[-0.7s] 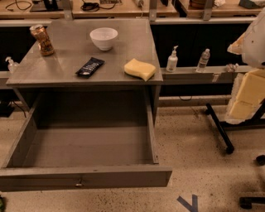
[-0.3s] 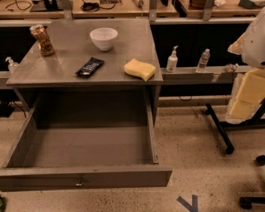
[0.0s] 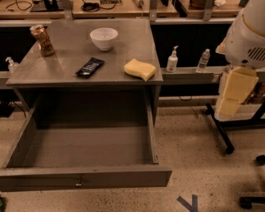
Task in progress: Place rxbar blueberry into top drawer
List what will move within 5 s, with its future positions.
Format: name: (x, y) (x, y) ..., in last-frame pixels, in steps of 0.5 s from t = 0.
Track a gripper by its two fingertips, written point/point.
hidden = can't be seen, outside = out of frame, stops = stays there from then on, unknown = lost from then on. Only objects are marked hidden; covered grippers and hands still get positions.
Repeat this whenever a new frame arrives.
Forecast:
robot gripper with yellow fingers: (221, 118)/(217, 51) (160, 83)/(162, 31) (112, 58)/(122, 20) (104, 57)/(115, 21) (94, 60)/(107, 27) (83, 64)/(97, 34) (72, 68)/(88, 42) (77, 73)/(91, 51) (81, 72)/(90, 58) (83, 70)/(87, 63) (84, 70)/(87, 65)

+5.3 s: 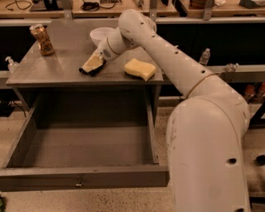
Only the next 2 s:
dark blue rxbar snack bar: (93, 66) (88, 67) (79, 75) (78, 100) (82, 133)
robot gripper with yellow fingers: (85, 70)/(87, 65) (84, 59)/(84, 55) (76, 63)/(75, 59) (72, 87)/(71, 80) (72, 110)/(71, 97)

